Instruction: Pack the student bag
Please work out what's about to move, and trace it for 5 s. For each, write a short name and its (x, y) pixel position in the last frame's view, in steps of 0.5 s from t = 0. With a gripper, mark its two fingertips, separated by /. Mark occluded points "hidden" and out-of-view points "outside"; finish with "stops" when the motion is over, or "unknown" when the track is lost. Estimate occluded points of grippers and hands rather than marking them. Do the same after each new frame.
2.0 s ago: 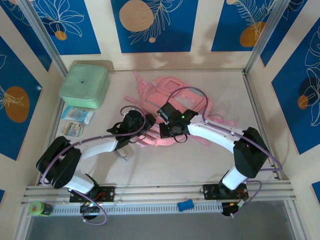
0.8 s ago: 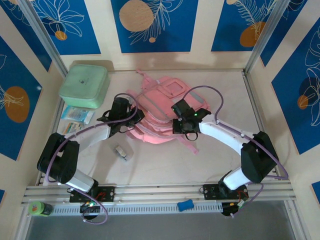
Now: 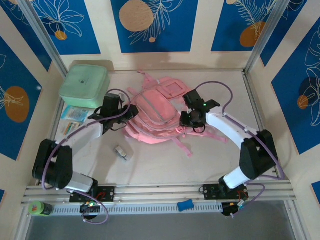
robot's left gripper: (133, 113)/(137, 111) (143, 121)/(152, 119) (146, 128)/(162, 127) (141, 121)/(158, 121) (137, 120)/(154, 119) (143, 131)/(161, 129) (139, 129)/(157, 125) (132, 131)/(148, 128) (143, 127)/(154, 125) (146, 124)/(149, 124) (143, 124)/(143, 124)
robot's right gripper: (184, 124)/(189, 124) (174, 115)/(181, 118) (171, 111)/(176, 113) (170, 114)/(170, 114) (165, 116)/(165, 116) (165, 115)/(165, 115) (165, 115)/(165, 115) (163, 113)/(163, 113) (163, 113)/(163, 113) (163, 113)/(163, 113) (167, 111)/(167, 111)

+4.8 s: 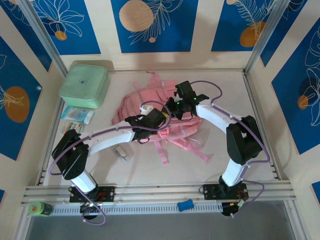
pink backpack: (159, 112) (164, 111) (165, 112) (165, 112) (165, 112) (165, 112) (169, 113) (169, 114) (170, 114) (171, 114) (173, 114)
robot's left gripper: (147, 123)/(147, 123) (148, 124)/(149, 124) (168, 129)/(168, 129) (170, 129)/(170, 129) (169, 130)/(169, 130) (169, 129)/(170, 129) (165, 128)/(165, 128) (176, 128)/(176, 129) (175, 129)/(176, 129) (167, 127)/(167, 127) (151, 122)/(151, 122)
robot's right gripper: (163, 112)/(163, 112) (171, 108)/(171, 108) (181, 100)/(187, 106) (171, 111)/(176, 117) (177, 113)/(182, 119) (176, 118)/(177, 119) (186, 114)/(186, 114) (190, 107)/(195, 112) (185, 119)/(186, 121) (188, 116)/(188, 116) (196, 110)/(196, 110)

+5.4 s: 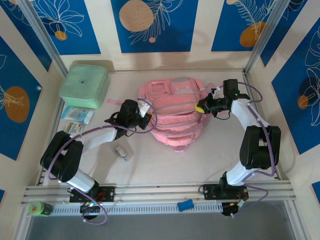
small gray stapler: (121, 152) (121, 152) (121, 152) (121, 152) (121, 152) hidden hidden hidden (171, 119) (185, 120) (194, 120)
robot's left gripper: (149, 115)/(150, 115) (142, 114)/(150, 118) (122, 122)/(138, 124) (107, 140)/(124, 136) (92, 148)/(110, 141) (85, 150)/(103, 141) (84, 150)/(101, 141) (84, 148)/(102, 140) (101, 124)/(119, 123) (149, 110)/(160, 118) (166, 109)/(173, 119)
robot's right gripper: (197, 107)/(197, 108) (195, 104)/(200, 109) (167, 127)/(180, 126) (139, 157)/(150, 148) (123, 161)/(132, 152) (123, 161)/(130, 153) (123, 159)/(129, 153) (130, 157)/(135, 151) (158, 136)/(165, 133) (189, 129)/(196, 129) (194, 130)/(201, 131)

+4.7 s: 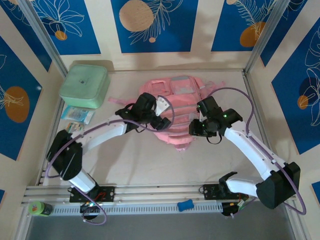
pink backpack: (174, 109) (174, 109) (174, 109) (174, 109) (174, 109) (176, 112) (177, 115) (177, 115) (175, 116) stops
robot's left gripper: (159, 110)/(168, 120) (167, 111)/(173, 122) (168, 103)/(174, 112) (170, 109)/(174, 117) (171, 107)/(173, 109) (175, 105)/(176, 106) (176, 108)/(177, 109) (176, 109)/(177, 109) (175, 109)/(176, 109) (170, 114)/(178, 116) (143, 112)/(153, 110)
robot's right gripper: (193, 131)/(200, 132) (194, 130)/(201, 131) (194, 129)/(201, 130) (194, 129)/(201, 130) (194, 130)/(201, 131) (189, 125)/(196, 126) (181, 113)/(189, 116) (182, 117)/(184, 119) (176, 115)/(178, 117) (188, 124)/(191, 125) (177, 137)/(181, 138)

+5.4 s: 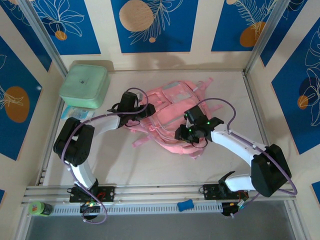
pink backpack: (175, 116) (176, 108) (177, 106) (177, 106) (177, 106) (176, 106) (175, 107) (172, 110) stops
robot's left gripper: (147, 114)/(155, 110) (157, 120)/(165, 117) (149, 113)/(155, 110) (146, 115)/(154, 111) (146, 116)/(153, 112) (145, 115)/(152, 112) (140, 113)/(147, 109) (145, 117)/(151, 112) (156, 118)/(159, 115) (154, 118)/(156, 116) (152, 117)/(155, 116)
robot's right gripper: (178, 137)/(182, 138) (187, 122)/(193, 123) (167, 123)/(176, 127) (165, 118)/(172, 123) (170, 120)/(174, 123) (172, 121)/(172, 122) (178, 124)/(178, 124) (166, 129)/(166, 129) (169, 127)/(170, 127) (180, 125)/(180, 125) (186, 125)/(186, 125)

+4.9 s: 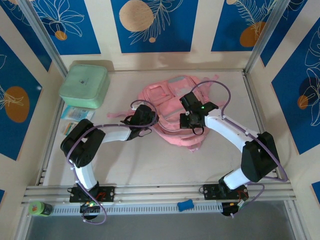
pink backpack: (175, 110) (170, 113) (168, 113) (168, 113) (166, 113) (164, 111) stops
robot's left gripper: (153, 117)/(155, 116) (139, 105)/(145, 102) (145, 115)/(151, 111) (149, 118)/(151, 116) (145, 115)/(145, 114) (140, 109)/(140, 109) (138, 106)/(138, 106) (137, 105)/(138, 105) (137, 105)/(138, 105) (137, 105)/(137, 105) (123, 101)/(134, 99)
robot's right gripper: (187, 124)/(187, 124) (165, 124)/(165, 124) (162, 126)/(162, 126) (162, 127)/(162, 127) (169, 129)/(169, 128) (180, 126)/(180, 126) (181, 121)/(181, 121) (183, 117)/(183, 117) (175, 121)/(182, 119) (179, 115)/(187, 114) (203, 102)/(214, 105)

